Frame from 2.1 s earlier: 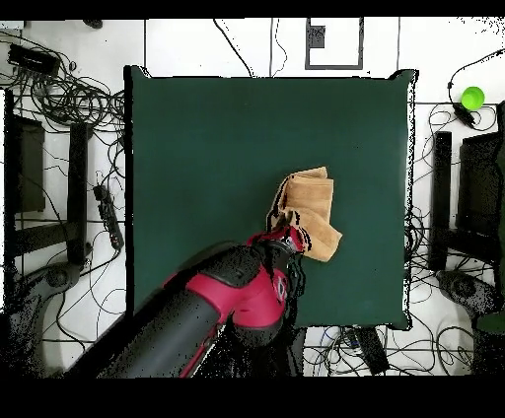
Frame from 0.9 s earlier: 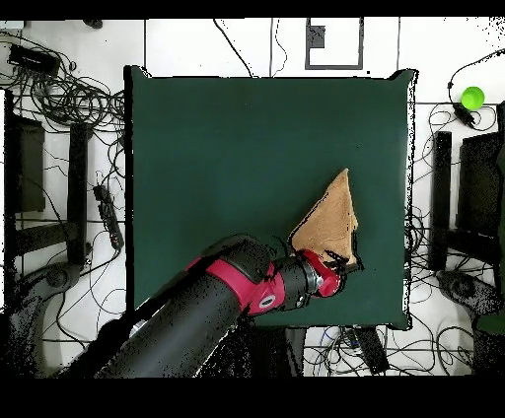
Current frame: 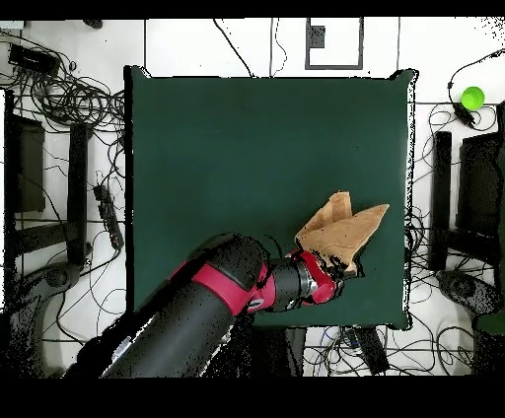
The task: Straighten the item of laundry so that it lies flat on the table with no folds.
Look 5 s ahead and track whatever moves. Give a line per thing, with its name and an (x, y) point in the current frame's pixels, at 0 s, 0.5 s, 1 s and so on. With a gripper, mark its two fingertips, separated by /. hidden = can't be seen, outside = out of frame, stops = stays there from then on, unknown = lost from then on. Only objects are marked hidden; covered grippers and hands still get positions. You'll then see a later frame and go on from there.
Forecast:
tan towel: (339, 233) (340, 231) (334, 226) (327, 222) (322, 218) (312, 207) (311, 200) (305, 187) (269, 154) (255, 141) (248, 133)
gripper: (355, 270)/(355, 270) (349, 261)/(349, 261) (347, 256)/(347, 256) (340, 246)/(340, 246) (334, 239)/(334, 239) (329, 233)/(329, 233) (327, 215)/(327, 215) (317, 197)/(317, 197) (273, 159)/(273, 159) (254, 140)/(254, 140) (247, 134)/(247, 134)

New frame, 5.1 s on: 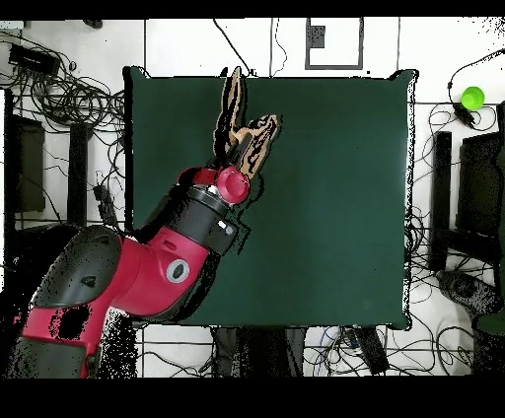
tan towel: (246, 131) (252, 133) (276, 128) (333, 134) (380, 138) (419, 134) (429, 119) (420, 108) (393, 102) (380, 110) (374, 116)
gripper: (247, 134)/(247, 134) (251, 133)/(251, 133) (295, 134)/(295, 134) (367, 135)/(367, 135) (443, 142)/(443, 142) (502, 127)/(502, 127) outside (499, 93)/(499, 93) (459, 91)/(459, 91) (429, 101)/(429, 101) (407, 110)/(407, 110)

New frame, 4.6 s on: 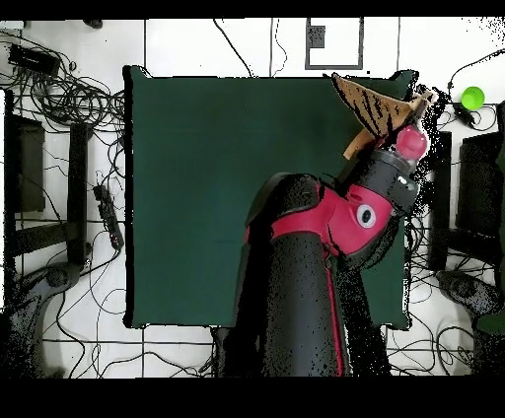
tan towel: (378, 113) (372, 117) (360, 131) (346, 138) (336, 148) (327, 155) (316, 162) (305, 171) (291, 181) (262, 199) (234, 208)
gripper: (423, 102)/(423, 102) (403, 111)/(403, 111) (365, 123)/(365, 123) (326, 130)/(326, 130) (311, 156)/(311, 156) (288, 181)/(288, 181) (272, 203)/(272, 203) (255, 217)/(255, 217) (234, 230)/(234, 230) (199, 239)/(199, 239) (168, 240)/(168, 240)

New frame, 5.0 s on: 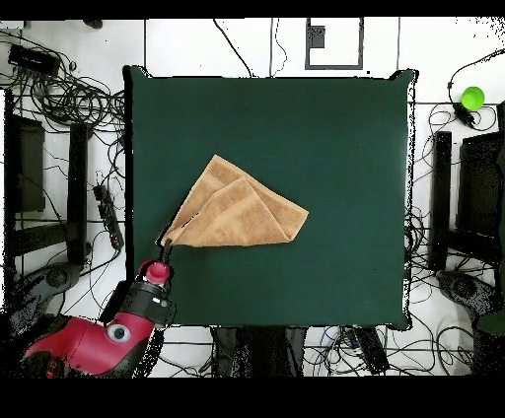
gripper: (168, 241)/(168, 241) (167, 238)/(171, 233) (166, 240)/(172, 234) (156, 242)/(164, 237) (180, 234)/(196, 231) (247, 223)/(266, 221) (271, 228)/(288, 222) (280, 222)/(296, 211) (330, 203)/(351, 193) (368, 192)/(391, 182) (376, 170)/(400, 161)

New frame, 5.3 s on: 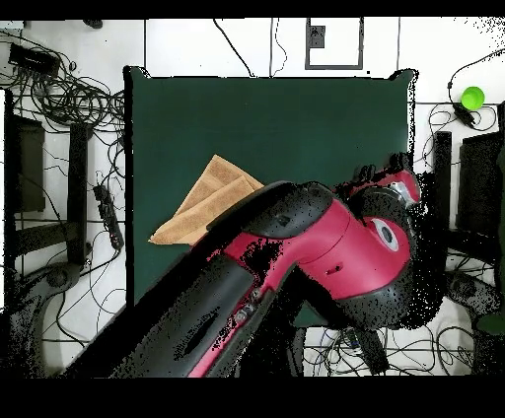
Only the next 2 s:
gripper: (376, 165)/(400, 156) (373, 165)/(395, 157) (376, 161)/(398, 154) (373, 158)/(395, 153) (370, 155)/(390, 151)

